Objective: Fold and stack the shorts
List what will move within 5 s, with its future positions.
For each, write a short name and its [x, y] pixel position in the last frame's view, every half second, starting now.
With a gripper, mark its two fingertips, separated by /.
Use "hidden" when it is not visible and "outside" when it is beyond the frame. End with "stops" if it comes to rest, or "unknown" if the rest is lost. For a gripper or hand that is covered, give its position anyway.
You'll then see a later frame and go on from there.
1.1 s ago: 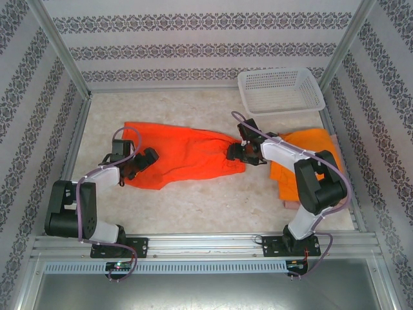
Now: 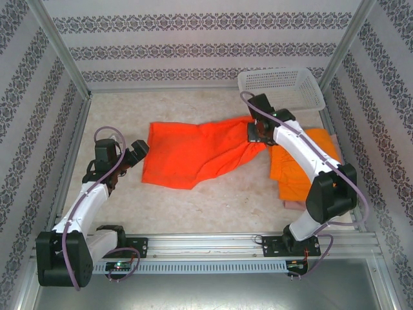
red-orange shorts: [197, 152] [199, 152] [200, 152] [201, 152] [201, 152] [201, 152] [252, 143] [290, 142] [307, 153] [314, 159] [313, 155]
robot's left gripper: [130, 158]/[145, 146] [132, 162]/[147, 150] [135, 161]/[149, 148] [160, 145]/[171, 133] [187, 155]/[198, 144] [184, 155]/[195, 145] [171, 148]/[186, 140] [171, 151]/[186, 142] [162, 151]/[178, 143] [117, 153]/[140, 144] [105, 161]/[127, 153]
robot's right gripper: [259, 136]/[260, 136] [240, 118]/[241, 118] [168, 143]/[184, 143] [216, 126]/[233, 133] [219, 144]/[234, 149] [225, 152]/[225, 152] [261, 136]/[261, 136] [304, 120]/[305, 120] [328, 137]/[335, 137] [309, 132]/[336, 141] [283, 150]/[304, 155]

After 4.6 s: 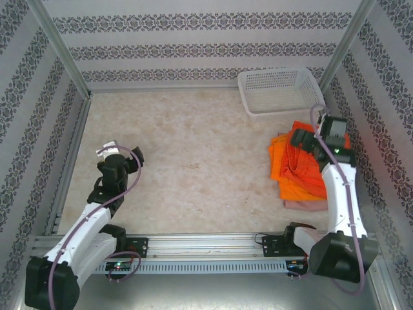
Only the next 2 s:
red-orange shorts: [315, 160] [312, 154] [309, 148] [306, 147] [304, 146]
light orange folded shorts: [308, 165] [303, 159] [299, 154] [296, 153] [294, 152]
dusty pink folded shorts: [314, 172] [309, 167] [305, 161] [302, 160] [300, 159]
robot's left gripper: [111, 157]/[133, 149] [108, 160]/[130, 153] [115, 150]/[137, 147] [115, 148]/[137, 145] [115, 147]/[138, 144]
robot's right gripper: [299, 137]/[323, 146] [279, 151]/[300, 155] [270, 141]/[291, 141] [265, 139]/[286, 138] [267, 138]/[288, 138]

